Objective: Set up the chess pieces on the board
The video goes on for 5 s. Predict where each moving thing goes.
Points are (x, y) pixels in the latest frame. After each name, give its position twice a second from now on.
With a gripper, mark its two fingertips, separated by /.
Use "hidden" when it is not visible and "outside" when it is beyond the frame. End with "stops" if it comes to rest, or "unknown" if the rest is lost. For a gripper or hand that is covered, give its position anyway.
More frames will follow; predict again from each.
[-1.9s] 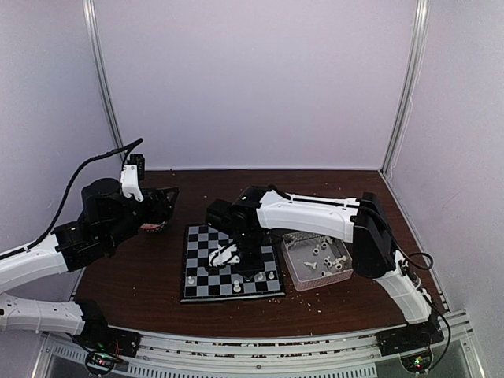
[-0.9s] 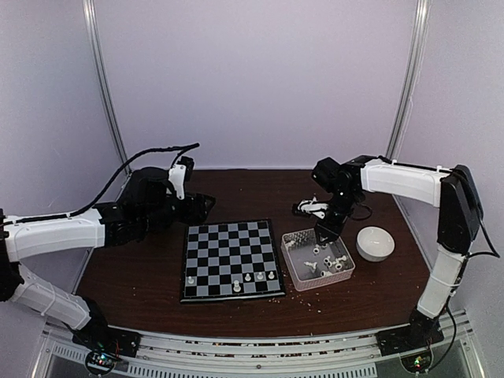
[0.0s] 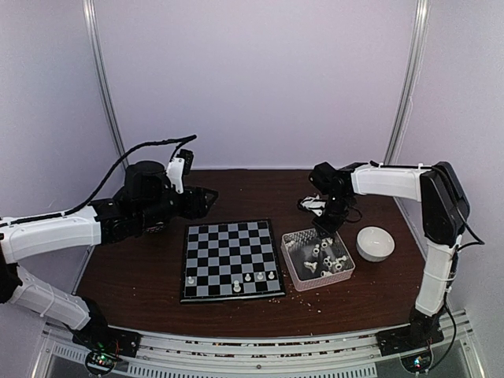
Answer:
white chess pawn: (338, 265) (338, 265) (338, 265) (338, 266) (338, 267) (338, 267) (336, 266) (325, 257) (307, 195) (292, 140) (289, 138)
robot's left gripper: (199, 191)/(217, 194) (196, 189)/(214, 192) (196, 190)/(214, 193) (196, 192)/(214, 194) (196, 193)/(214, 195) (194, 192)/(211, 194) (193, 192)/(211, 195) (194, 190)/(211, 192) (235, 166)/(252, 175) (270, 152)/(286, 160) (275, 144)/(288, 150)
robot's right gripper: (320, 237)/(324, 232) (323, 243)/(327, 238) (327, 260)/(333, 252) (327, 269)/(332, 261) (330, 270)/(333, 263) (322, 260)/(324, 257) (323, 262)/(326, 257) (324, 257)/(326, 254) (301, 175)/(302, 174) (292, 132)/(292, 134) (289, 125)/(289, 128)

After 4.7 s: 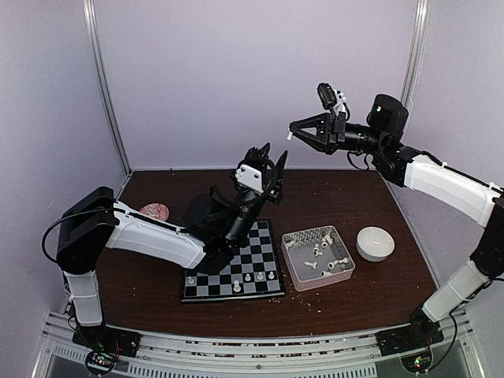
white chess pawn: (290, 135) (289, 141) (287, 149) (259, 186) (236, 213) (231, 203) (237, 203) (230, 211) (224, 204) (232, 200) (237, 204)
robot's left gripper: (271, 146)/(286, 153) (279, 147)/(291, 154) (283, 152)/(294, 159) (283, 153)/(293, 161) (234, 141)/(252, 151) (199, 150)/(214, 152) (221, 170)/(232, 169) (228, 188)/(239, 188) (220, 198)/(231, 200) (223, 199)/(233, 201) (229, 198)/(237, 199)
robot's right gripper: (290, 127)/(289, 129) (290, 129)/(289, 131) (291, 136)/(289, 139) (293, 143)/(292, 146) (310, 160)/(312, 159) (309, 193)/(314, 190) (310, 196)/(316, 193) (309, 201)/(316, 197) (308, 203)/(314, 199) (308, 203)/(314, 200) (306, 206)/(312, 204)

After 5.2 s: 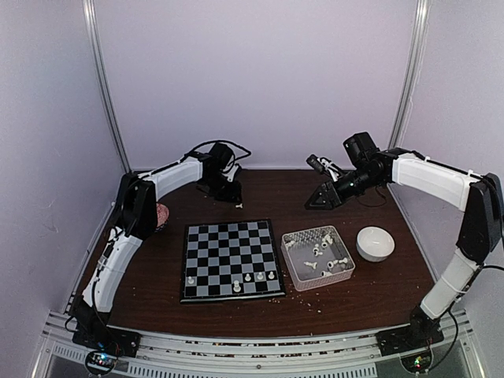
white chess pawn: (239, 206) (238, 208) (239, 207) (239, 203) (229, 213) (207, 257) (201, 287) (205, 284) stops
robot's left gripper: (233, 202)/(242, 203) (234, 207)/(243, 208) (237, 210)/(242, 211) (239, 211)/(239, 211) (234, 195)/(234, 195) (197, 272)/(198, 272) (199, 289)/(199, 289) (201, 282)/(207, 284) (195, 258)/(203, 263) (207, 266)/(214, 273) (208, 276)/(213, 282)

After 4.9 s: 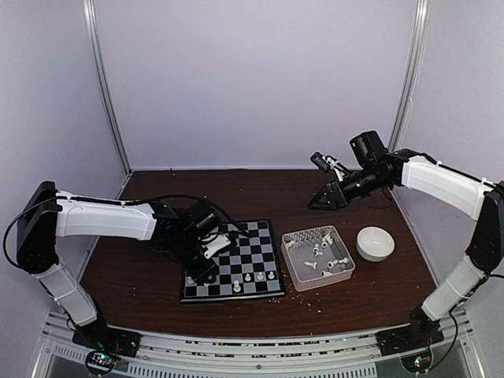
robot's left gripper: (208, 275)/(213, 281) (205, 281)/(208, 284) (203, 281)/(204, 282) (200, 279)/(201, 279) (200, 275)/(203, 279) (214, 225)/(222, 233) (234, 206)/(244, 212) (236, 209)/(246, 215) (236, 209)/(246, 214) stops
robot's right gripper: (308, 207)/(313, 203) (308, 207)/(313, 203) (308, 207)/(313, 203) (308, 207)/(313, 203) (308, 207)/(313, 203) (325, 221)/(328, 213) (330, 252)/(332, 245) (322, 240)/(327, 233) (321, 246)/(326, 241) stops

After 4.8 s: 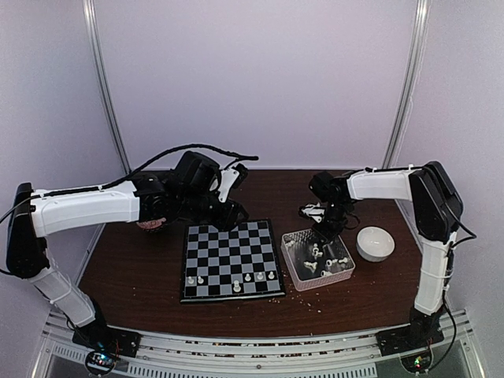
white chess rook: (324, 245) hidden hidden hidden hidden hidden (313, 254) (313, 254) (313, 247) (308, 234) (295, 230)
robot's left gripper: (237, 212)/(247, 217) (257, 207)/(264, 215) (266, 213)/(272, 221) (261, 219)/(267, 227) (260, 219)/(266, 227) (259, 221)/(266, 229) (256, 222)/(263, 230) (255, 223)/(262, 231) (255, 222)/(262, 230) (274, 216)/(279, 223) (290, 219)/(294, 226)
robot's right gripper: (321, 243)/(324, 241) (316, 232)/(317, 231) (311, 251)/(314, 246) (311, 264)/(312, 259) (307, 262)/(309, 257) (312, 243)/(314, 238) (315, 252)/(316, 245) (317, 255)/(317, 249) (319, 256)/(320, 252) (306, 230)/(307, 227) (298, 233)/(298, 231)

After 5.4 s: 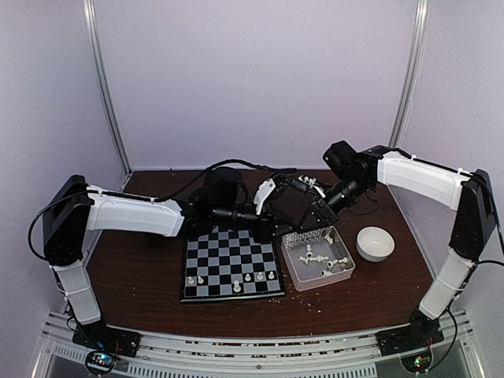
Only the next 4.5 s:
white chess rook: (296, 229) (296, 230) (252, 254) (208, 279) hidden (192, 288) stops
robot's left gripper: (294, 222)/(297, 229) (295, 224)/(297, 230) (288, 228)/(289, 230) (208, 271)/(210, 273) (187, 294)/(189, 295) (192, 283)/(194, 284) (191, 289)/(192, 290) (188, 287)/(195, 291) (198, 244)/(206, 249) (240, 221)/(248, 224)
robot's right gripper: (297, 231)/(298, 230) (296, 231)/(297, 230) (298, 235)/(299, 230) (306, 235)/(305, 229) (306, 236)/(306, 230) (307, 237)/(306, 231) (306, 239)/(306, 233) (306, 242)/(305, 236) (312, 242)/(315, 235) (320, 265)/(323, 256)

